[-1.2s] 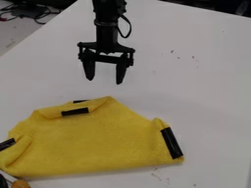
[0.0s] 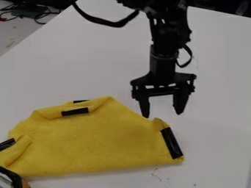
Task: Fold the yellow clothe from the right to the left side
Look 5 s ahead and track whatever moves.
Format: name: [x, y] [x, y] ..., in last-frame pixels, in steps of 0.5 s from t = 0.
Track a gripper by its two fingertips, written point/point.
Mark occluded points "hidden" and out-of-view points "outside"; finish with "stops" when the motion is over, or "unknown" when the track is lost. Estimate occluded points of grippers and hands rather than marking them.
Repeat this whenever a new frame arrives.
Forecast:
yellow cloth with black tape: [89, 141] [89, 141] [91, 140] [88, 140] [79, 139] [70, 138] [63, 131] [56, 128] [55, 132] [57, 132] [59, 128]
black robot gripper: [146, 117]/[179, 114] [151, 136]/[182, 131] [156, 142]/[179, 138] [146, 132]/[161, 128] [124, 116]/[136, 114] [102, 101]/[112, 99] [56, 101]/[67, 98] [15, 103]/[26, 100] [14, 115]/[31, 110] [17, 105]/[47, 94] [16, 84]/[53, 73]

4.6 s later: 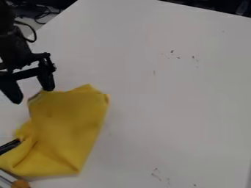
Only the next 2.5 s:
black robot gripper: [18, 103]/[50, 91] [18, 81]/[54, 71] [29, 67]/[63, 60] [39, 53]/[72, 50] [62, 38]/[91, 37] [83, 27]/[109, 27]

